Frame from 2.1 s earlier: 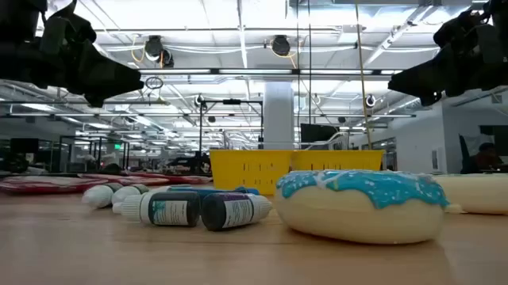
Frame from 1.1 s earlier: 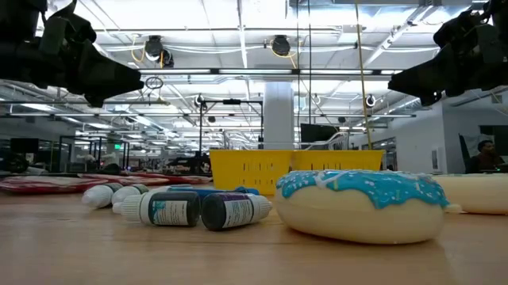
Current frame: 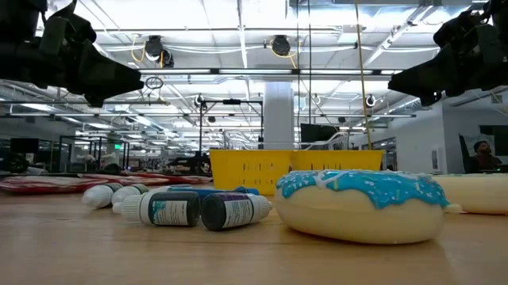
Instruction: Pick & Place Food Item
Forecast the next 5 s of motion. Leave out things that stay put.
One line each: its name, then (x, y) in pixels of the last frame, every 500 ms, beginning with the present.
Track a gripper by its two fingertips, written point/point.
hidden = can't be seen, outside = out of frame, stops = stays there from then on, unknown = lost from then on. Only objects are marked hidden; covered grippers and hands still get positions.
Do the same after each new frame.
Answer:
white-iced toy donut with dark drizzle: (482, 194) (482, 194) (482, 194) (482, 194) (482, 194) (482, 194) (482, 194) (482, 194) (469, 189) (403, 167) (337, 146)
robot's right gripper: (392, 81)/(388, 86) (392, 81)/(388, 85) (392, 81)/(388, 86) (391, 67)/(387, 75) (403, 18)/(392, 36) (396, 24)/(369, 57) (447, 174)/(420, 177) (466, 193)/(442, 196) (495, 181)/(488, 183) (394, 64)/(393, 64) (322, 110)/(322, 110)

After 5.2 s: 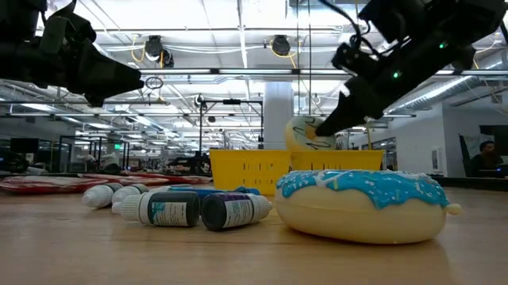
white-iced toy donut with dark drizzle: (310, 137) (310, 133) (314, 140) (318, 146) (318, 151) (317, 158) (317, 164) stops
robot's right gripper: (319, 131)/(319, 131) (318, 131)/(319, 131) (324, 134)/(324, 134) (326, 140)/(326, 140) (326, 142)/(326, 139) (321, 133)/(322, 127) (326, 61)/(323, 64) (390, 78)/(379, 98) (374, 159)/(384, 172) (374, 172)/(385, 187) (365, 183)/(377, 200)

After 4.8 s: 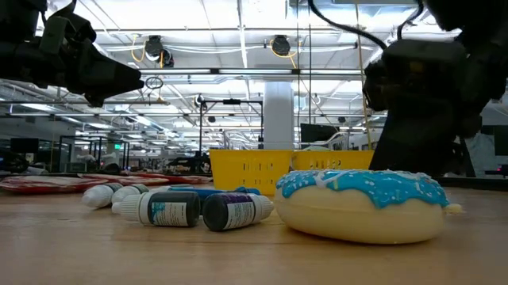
chocolate-iced toy donut: hidden hidden hidden (354, 122) hidden hidden hidden (320, 108) (319, 135) (322, 146) (324, 157)
robot's right gripper: (371, 172)/(382, 190) (364, 178)/(375, 195) (370, 183)/(374, 190) (362, 116)/(362, 120) (354, 44)/(353, 49) outside outside (329, 104)/(329, 105) (328, 131)/(328, 130) (331, 146)/(331, 145) (332, 150)/(331, 149)

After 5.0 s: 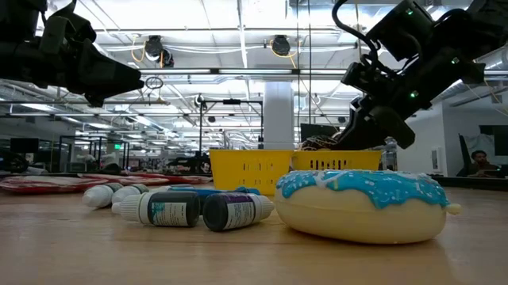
blue-iced toy donut: (360, 206) (360, 206) (360, 206) (360, 206) (360, 206) (360, 206) (361, 198) (362, 191) (361, 201) (361, 208) (364, 208)
robot's right gripper: (332, 150)/(331, 149) (332, 152)/(331, 148) (327, 146)/(325, 138) (322, 90)/(321, 90) outside (342, 26)/(338, 61) (338, 126)/(350, 163) (346, 149)/(355, 183) (370, 147)/(379, 175) (374, 173)/(382, 200) (380, 175)/(385, 197)

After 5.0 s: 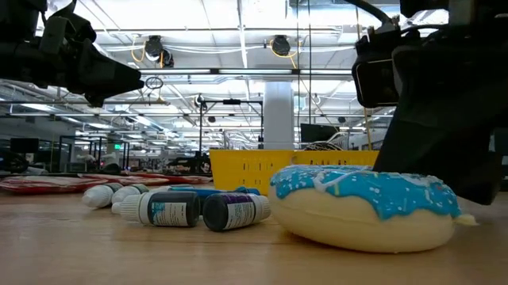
blue-iced toy donut: (364, 208) (369, 124) (329, 11) (316, 54) (317, 84) (322, 111) (327, 138) (330, 155) (330, 160) stops
robot's right gripper: (380, 175)/(385, 197) (387, 129)/(387, 130) outside (329, 43)/(329, 43) (342, 115)/(342, 115) (343, 125)/(343, 125) (343, 139)/(343, 139) (343, 141)/(344, 143) (339, 97)/(339, 101) (364, 52)/(361, 60) (368, 48)/(364, 57)

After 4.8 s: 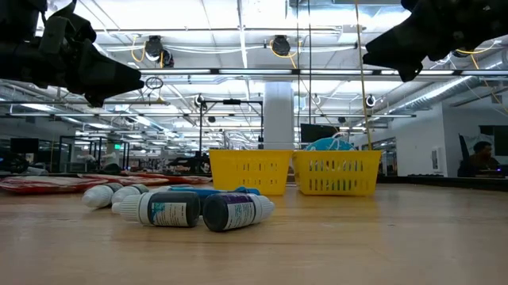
dark dropper bottle with white cap: (103, 195) (103, 195) (103, 195) (103, 195) (103, 195) (100, 195) (98, 195) (130, 158) (199, 119) (240, 124) hidden
robot's left gripper: (144, 82)/(141, 73) (145, 71)/(141, 57) (159, 35)/(150, 15) (131, 152)/(125, 142) (96, 177)/(101, 172) (85, 209)/(98, 204) (90, 220)/(98, 219) (119, 179)/(122, 177) (196, 126)/(200, 123) (238, 124)/(242, 122) (246, 161)/(251, 160)
robot's right gripper: (368, 49)/(364, 58) (391, 43)/(383, 51) (401, 49)/(394, 55) (397, 50)/(390, 54) (397, 52)/(391, 56) (397, 54)/(391, 58) (396, 56)/(391, 60) (395, 61)/(390, 64) stops

